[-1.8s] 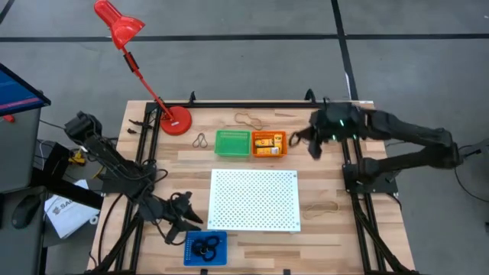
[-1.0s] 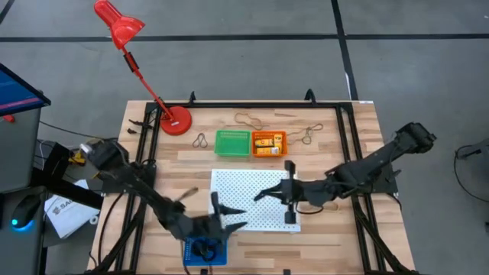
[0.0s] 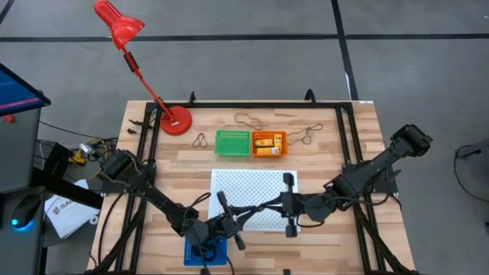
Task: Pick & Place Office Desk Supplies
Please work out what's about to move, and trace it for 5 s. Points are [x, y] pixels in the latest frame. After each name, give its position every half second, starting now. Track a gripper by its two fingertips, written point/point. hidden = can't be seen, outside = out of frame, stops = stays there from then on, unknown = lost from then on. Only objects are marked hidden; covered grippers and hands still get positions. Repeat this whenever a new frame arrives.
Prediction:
black hair tie: [254, 210] [236, 236] [219, 243] [212, 241] stops
robot's left gripper: [257, 208]/[258, 209] [242, 220]/[242, 221] [209, 252]/[209, 253] [205, 250]/[204, 251] [203, 246]/[202, 251] [206, 215]/[207, 221] [195, 142]/[199, 147] [193, 120]/[198, 124] [208, 119]/[210, 125] [204, 87]/[207, 91] [201, 94]/[204, 97]
robot's right gripper: [263, 206]/[263, 206] [264, 214]/[264, 201] [268, 218]/[267, 201] [281, 227]/[279, 209] [281, 228]/[280, 210] [289, 194]/[292, 177] [302, 139]/[309, 124] [316, 138]/[321, 123] [322, 134]/[327, 118] [330, 128]/[336, 112] [332, 122]/[340, 107]

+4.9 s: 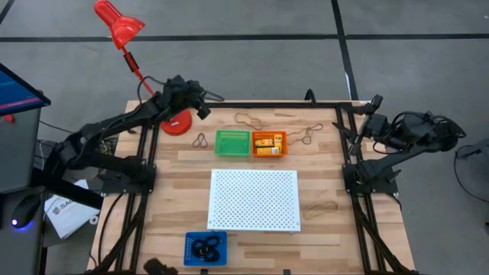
thin black elastic band: [200, 141] [200, 141] [200, 141] hidden hidden hidden hidden [214, 127] [225, 128] [227, 136] [229, 143]
robot's left gripper: [203, 88]/[206, 92] [199, 120]/[202, 123] [199, 136]/[201, 139] [197, 134]/[200, 136] [198, 136]/[203, 139] [199, 136]/[199, 136] [202, 121]/[202, 121] [211, 122]/[211, 122] [222, 123]/[222, 123] [226, 133]/[226, 133] [228, 136]/[229, 137]
robot's right gripper: [332, 123]/[339, 108] [332, 120]/[339, 105] [325, 125]/[332, 109] [325, 126]/[331, 110] [324, 127]/[330, 111] [323, 130]/[329, 114] [328, 126]/[334, 111] [322, 123]/[330, 111] [311, 120]/[318, 109] [314, 116]/[321, 105] [314, 116]/[321, 105]

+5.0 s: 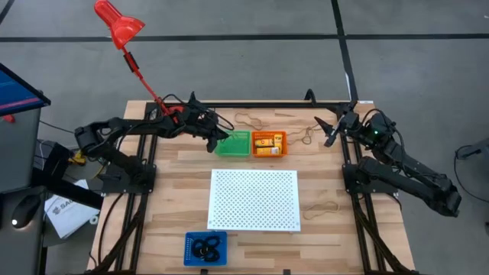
robot's left gripper: [228, 136]/[229, 137] [229, 128]/[231, 134] [228, 104]/[231, 109] [236, 81]/[240, 86] [235, 80]/[239, 84] [235, 106]/[236, 111] [236, 113]/[238, 118] stops
robot's right gripper: [314, 116]/[321, 105] [314, 116]/[321, 105] [316, 112]/[324, 100] [316, 107]/[323, 95] [315, 107]/[323, 95] [312, 105]/[319, 95] stops

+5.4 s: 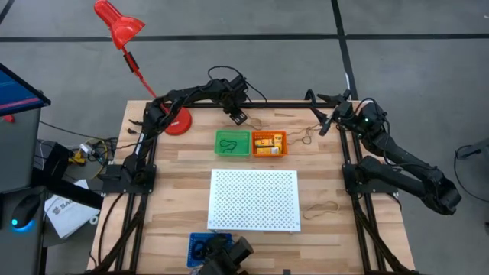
black hair tie: hidden hidden hidden hidden hidden hidden hidden hidden [208, 245] [199, 245] [191, 245]
blue basket with hair ties: [209, 251] [209, 252] [208, 253] [208, 252] [208, 251] [207, 251] [205, 253] [204, 253] [201, 253] [191, 254] [182, 255]
robot's left gripper: [234, 113]/[237, 116] [235, 114]/[237, 116] [237, 115]/[237, 115] [236, 113]/[238, 116] [234, 114]/[237, 117] [234, 114]/[236, 116] [236, 116]/[236, 116] [234, 110]/[234, 110] [255, 104]/[255, 104] [237, 115]/[237, 115] [235, 115]/[235, 115]

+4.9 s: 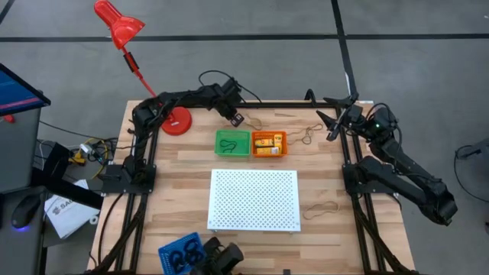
tan rubber band: [249, 121] [249, 121] [248, 121] [246, 115] [244, 128] [242, 137] [238, 140] [234, 143] stops
robot's left gripper: [234, 115]/[234, 115] [234, 116]/[237, 119] [233, 114]/[235, 115] [240, 107]/[240, 107] [248, 110]/[248, 110] [248, 117]/[248, 117] [239, 127]/[239, 127] [232, 135]/[233, 137] [226, 141]/[229, 148] [232, 116]/[235, 120] [227, 88]/[228, 91]

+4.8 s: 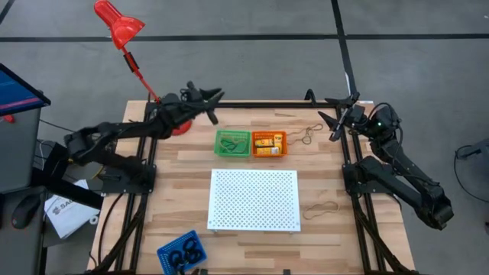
black hair tie: [190, 244] [190, 244] [207, 248] [219, 245] stops
tan rubber band: [296, 137] [296, 137] [296, 137] [296, 137] [296, 137] [296, 137] [296, 137] [296, 137] [296, 136] [295, 124] [285, 117]
blue basket with hair ties: [182, 254] [182, 254] [197, 255] [209, 251] stops
robot's left gripper: [223, 90]/[225, 93] [237, 92]/[237, 93] [244, 95]/[244, 96] [248, 89]/[249, 90] [249, 82]/[249, 83] [257, 84]/[258, 85] [239, 81]/[240, 82] [227, 77]/[227, 78] [225, 75]/[225, 76] [225, 76]/[225, 77] [237, 97]/[237, 101]
robot's right gripper: [318, 111]/[324, 99] [319, 112]/[325, 99] [319, 112]/[324, 100] [319, 112]/[324, 100] [318, 113]/[324, 101] [319, 107]/[327, 96] [306, 113]/[312, 107] [304, 129]/[313, 125] [306, 131]/[312, 128] [302, 114]/[302, 114] [288, 104]/[288, 104]

